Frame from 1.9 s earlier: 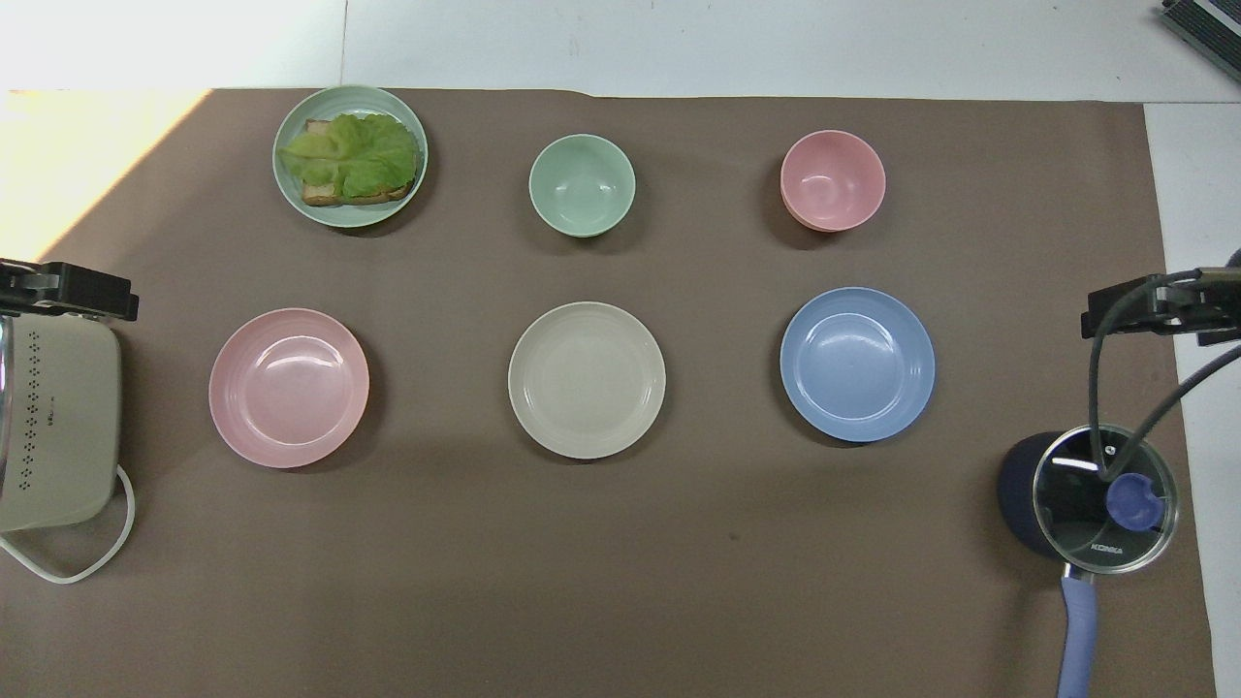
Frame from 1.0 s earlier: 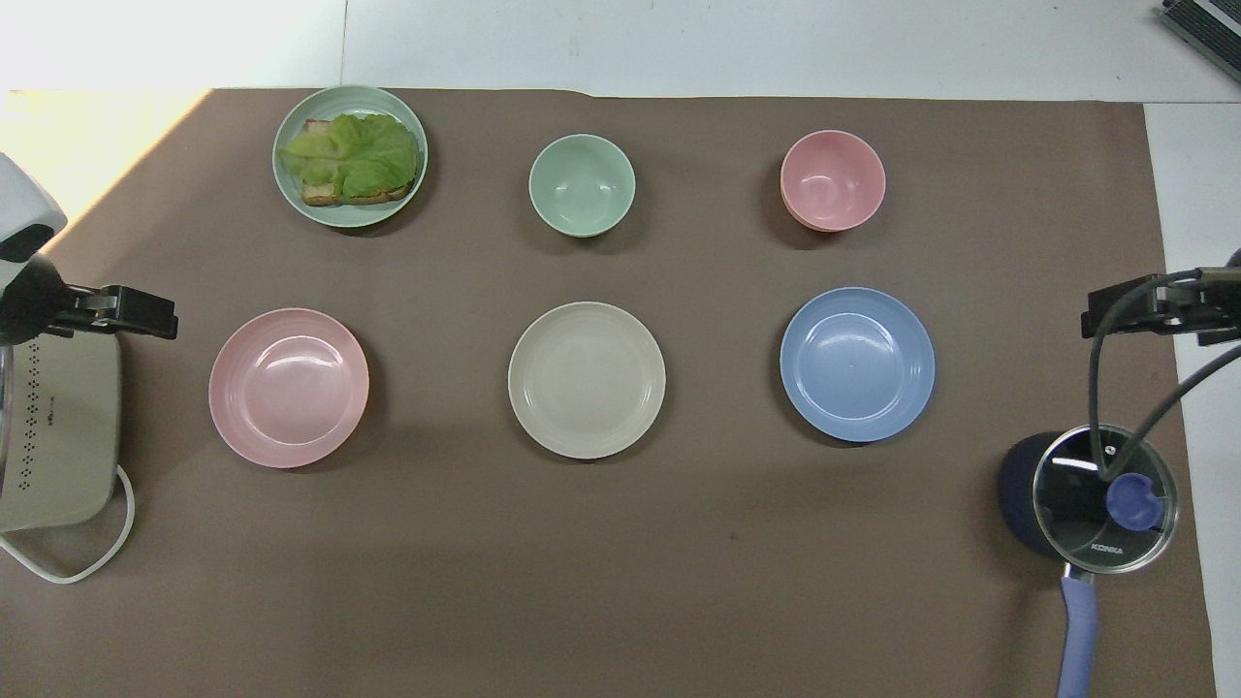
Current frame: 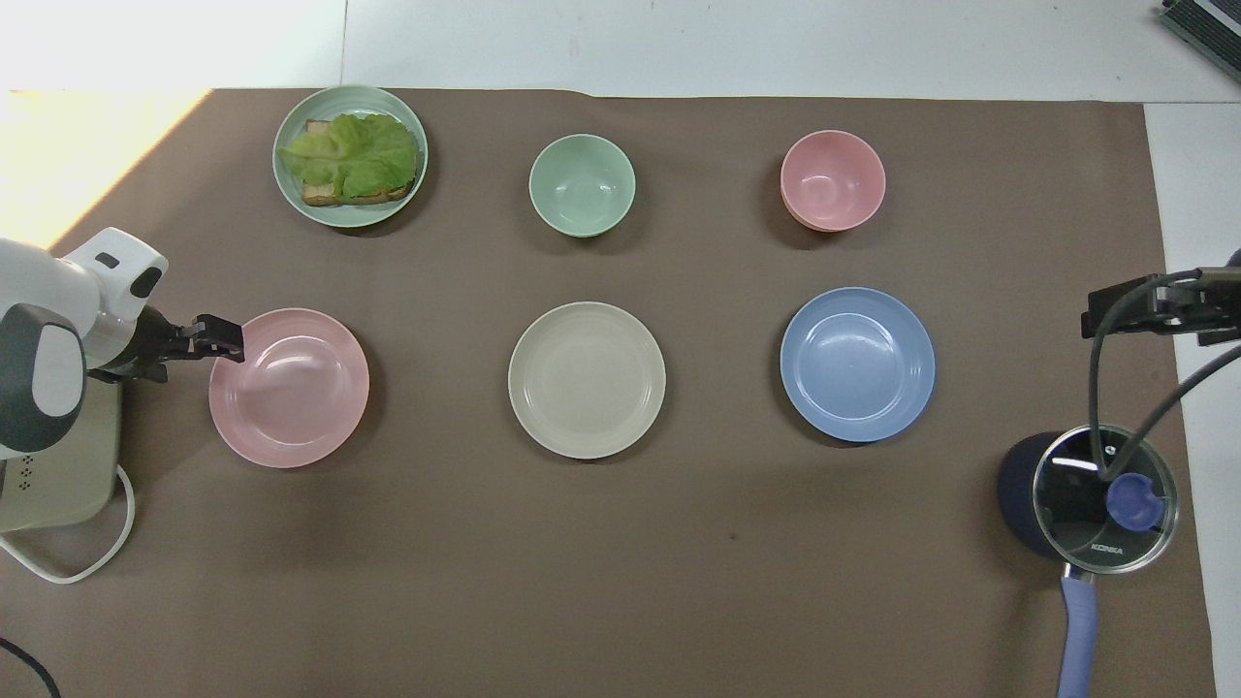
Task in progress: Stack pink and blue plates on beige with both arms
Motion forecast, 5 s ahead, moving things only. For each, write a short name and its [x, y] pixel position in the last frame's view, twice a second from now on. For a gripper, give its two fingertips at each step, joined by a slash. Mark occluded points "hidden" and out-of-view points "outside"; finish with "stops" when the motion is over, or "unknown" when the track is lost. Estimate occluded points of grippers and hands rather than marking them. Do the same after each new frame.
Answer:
pink plate: [289, 388] [289, 388] [289, 388] [289, 388] [289, 388] [289, 393] [292, 387] [401, 371] [564, 367] [577, 363] [585, 377]
robot's left gripper: [237, 352]/[165, 372] [250, 377]/[185, 409] [244, 394]/[188, 423] [227, 417]/[208, 427] [229, 420]/[209, 431] [218, 426]/[216, 428] [217, 432]/[214, 433] [324, 413]/[322, 414] [497, 405]/[495, 407] [515, 390]/[504, 398] [480, 360]/[415, 392]

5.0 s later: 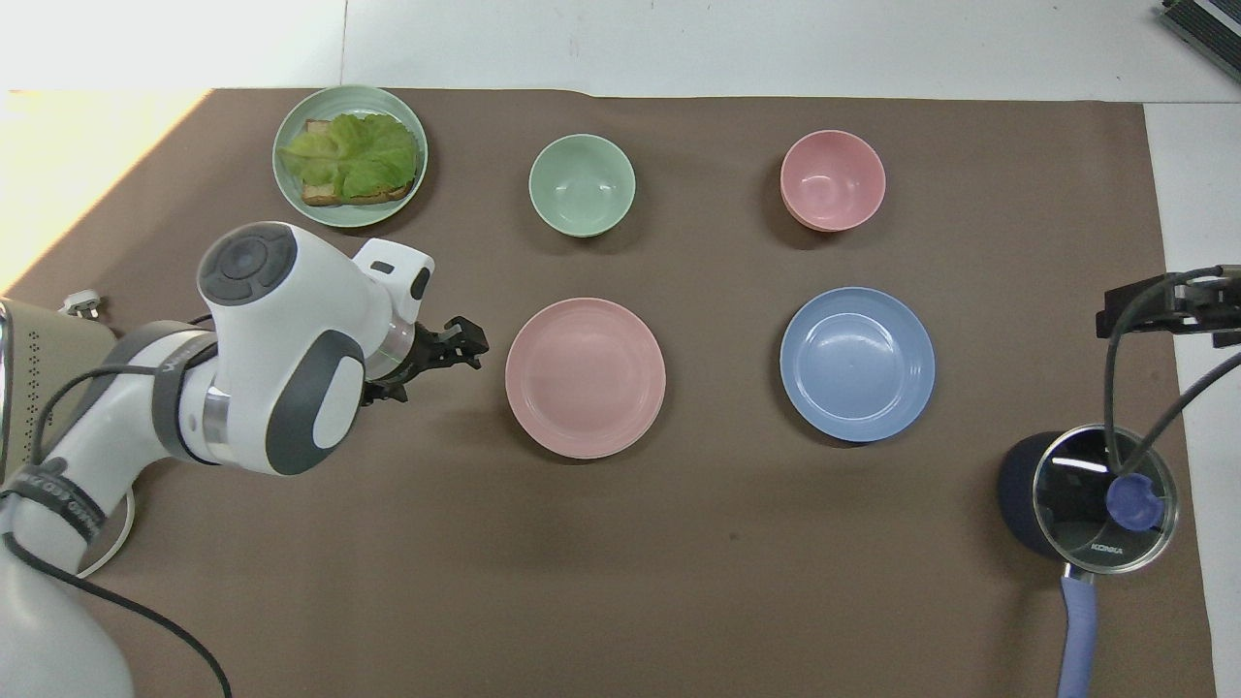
blue plate: [857, 364] [857, 364] [857, 364] [857, 364] [857, 364] [857, 364] [855, 360] [843, 338] [805, 317] [703, 324] [607, 360]
robot's left gripper: [471, 357]/[405, 388] [268, 300]/[183, 310] [197, 272]/[97, 276] stops
robot's right gripper: [1216, 333]/[1106, 324] [1216, 333]/[1106, 324] [1203, 316]/[1096, 307] [1111, 312]/[1022, 305] [1043, 341]/[970, 337] [970, 342]/[911, 339] [936, 350]/[911, 349] [926, 341]/[924, 341] [897, 307]/[894, 308] [793, 319]/[790, 319] [692, 351]/[689, 352]

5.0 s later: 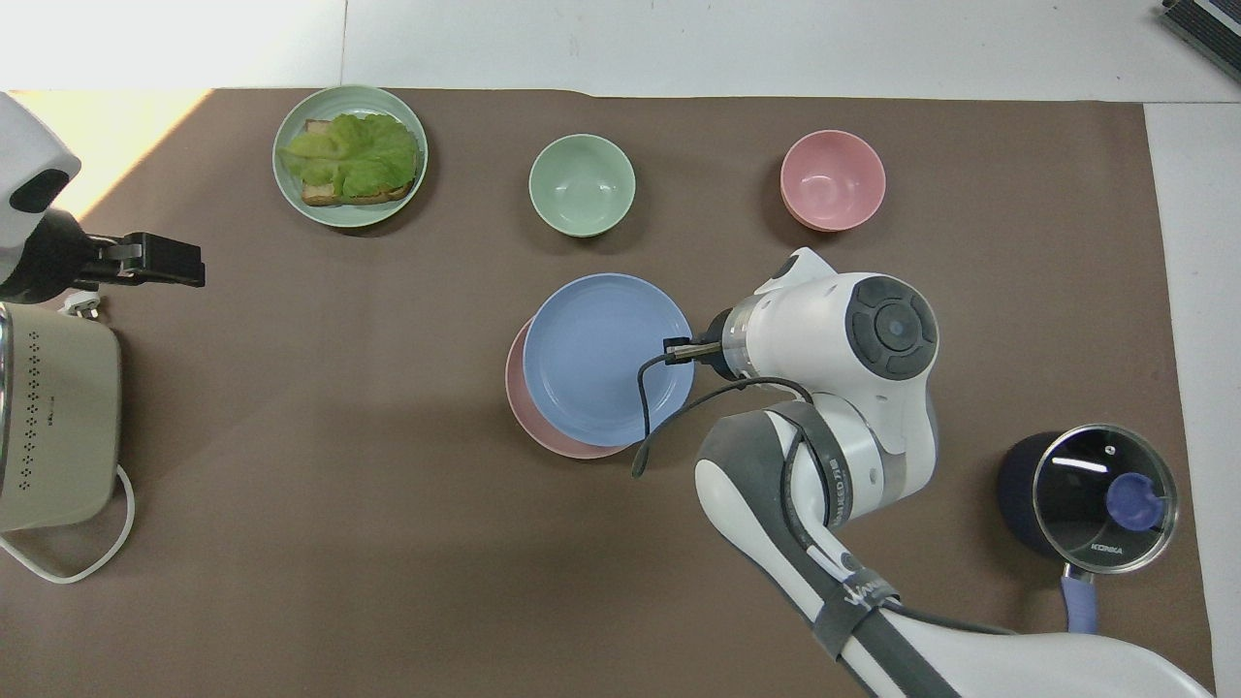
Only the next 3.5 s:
blue plate: [609, 359] [588, 374] stops
robot's right gripper: [694, 349]/[691, 349] [670, 360]/[667, 360] [689, 352]/[645, 356] [811, 316]/[736, 312] [1063, 302]/[976, 279] [1187, 322]/[1077, 297] [1192, 320]/[1080, 302] [1184, 323]/[1072, 308]

